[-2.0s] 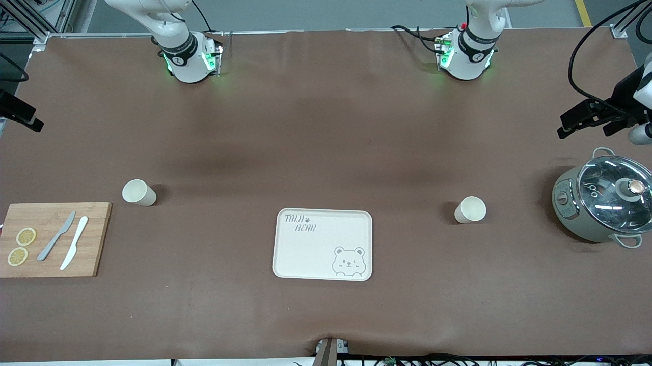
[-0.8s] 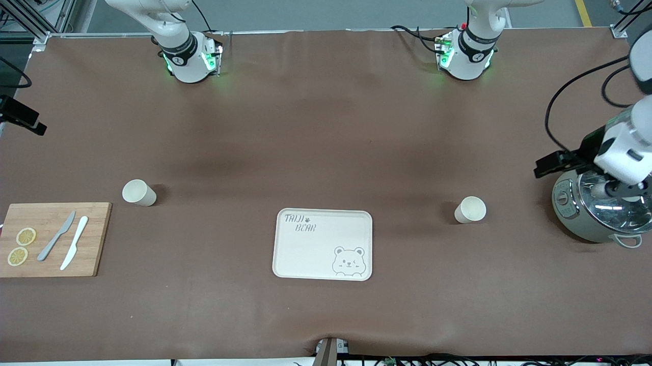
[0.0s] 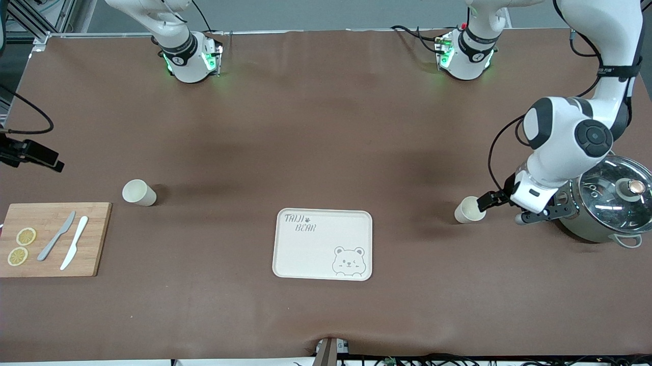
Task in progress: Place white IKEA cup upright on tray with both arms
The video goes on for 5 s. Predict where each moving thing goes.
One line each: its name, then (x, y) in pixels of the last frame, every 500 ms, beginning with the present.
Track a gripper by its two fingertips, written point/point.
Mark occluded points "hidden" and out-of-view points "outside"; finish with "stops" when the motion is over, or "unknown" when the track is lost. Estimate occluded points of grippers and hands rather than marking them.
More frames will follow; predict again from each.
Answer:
white cup: (470, 209) (470, 209) (470, 209) (470, 209) (470, 209) (470, 210) (470, 213) (470, 218) (451, 225) (416, 236) (380, 238)
robot's left gripper: (481, 210)/(509, 204) (482, 211)/(510, 205) (482, 213)/(509, 207) (480, 213)/(506, 207) (475, 215)/(500, 209) (475, 214)/(490, 210) (480, 213)/(481, 213) (480, 217)/(481, 217) (461, 222)/(462, 222) (422, 233)/(422, 232) (381, 233)/(381, 233)
robot's right gripper: (21, 164)/(60, 168) (21, 165)/(61, 169) (35, 172)/(73, 175) (73, 192)/(107, 195) (87, 201)/(117, 206) (99, 196)/(127, 198) (103, 190)/(128, 190) (119, 189)/(127, 189) (122, 190)/(123, 190) (119, 190)/(119, 190) (115, 195)/(116, 195)

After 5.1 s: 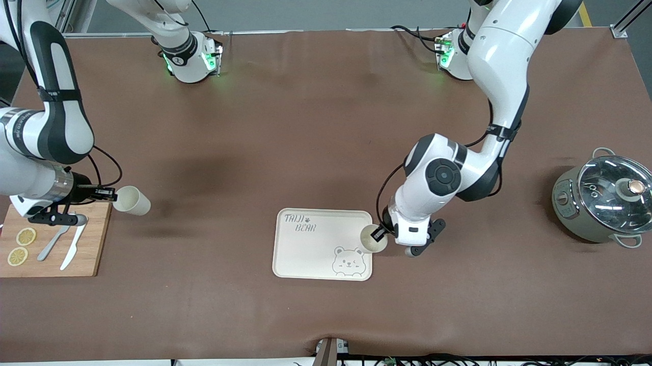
white cup: (131, 200) (158, 213) (206, 214) (256, 213) (290, 218) (296, 220) stops
white cup: (374, 238) (362, 232) (359, 230) stops
robot's left gripper: (378, 233)/(378, 232) (367, 227)/(368, 226) (364, 226)/(367, 224) (380, 242)/(398, 225) (436, 239)/(463, 221) (486, 229)/(519, 216) (528, 202)/(566, 192) (546, 179)/(587, 171) (553, 155)/(595, 147) (547, 130)/(590, 123) (550, 123)/(593, 117)
robot's right gripper: (115, 198)/(116, 198) (138, 210)/(139, 210) (197, 209)/(198, 210) (253, 203)/(254, 203) (282, 209)/(283, 210) (286, 210)/(291, 213) (276, 211)/(296, 226) (226, 227)/(252, 243) (145, 211)/(177, 221) (63, 205)/(101, 207) (44, 160)/(83, 157)

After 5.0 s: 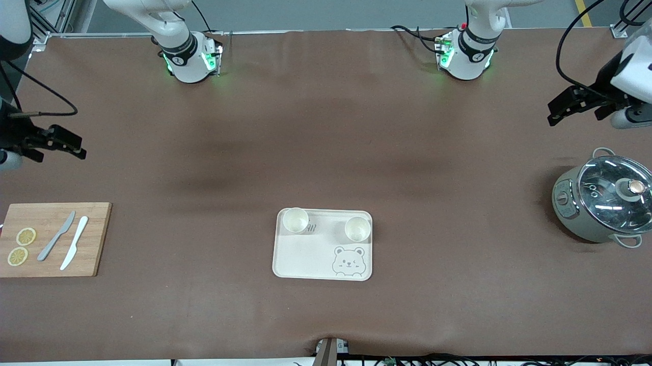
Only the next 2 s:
robot's right gripper: (44, 159)/(84, 156) (27, 143)/(69, 139) (13, 141)/(56, 138) (9, 135)/(51, 133) (5, 134)/(49, 132)

